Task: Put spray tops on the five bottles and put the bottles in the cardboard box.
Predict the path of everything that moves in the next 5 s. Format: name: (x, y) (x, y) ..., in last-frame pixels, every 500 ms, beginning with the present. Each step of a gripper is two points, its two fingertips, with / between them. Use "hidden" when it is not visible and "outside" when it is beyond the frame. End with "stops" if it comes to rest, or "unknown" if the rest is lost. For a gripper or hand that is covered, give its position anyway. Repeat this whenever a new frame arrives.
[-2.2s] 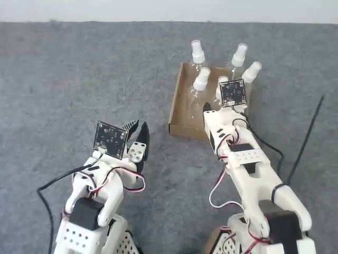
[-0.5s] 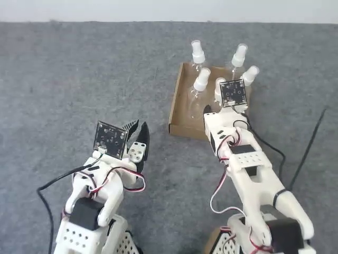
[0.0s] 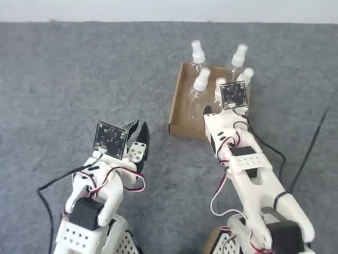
clear spray bottle with white top: (218, 100) (223, 108) (226, 111) stops
left gripper: (138, 120)/(145, 122) (138, 120)/(145, 122) (138, 120)/(145, 122) (138, 120)/(145, 122) (124, 114)/(131, 115) (110, 112)/(117, 112) (96, 118)/(104, 118) (90, 135)/(97, 134) (92, 152)/(99, 151) (93, 160)/(100, 159) (93, 160)/(100, 159)
right gripper: (208, 105)/(226, 105) (209, 106)/(232, 105) (209, 106)/(234, 105) (212, 99)/(238, 100) (218, 109)/(244, 108) (233, 129)/(256, 130) (253, 150)/(269, 151) (258, 160)/(269, 161) (253, 171)/(263, 172) (252, 175)/(261, 176) (252, 176)/(260, 177)

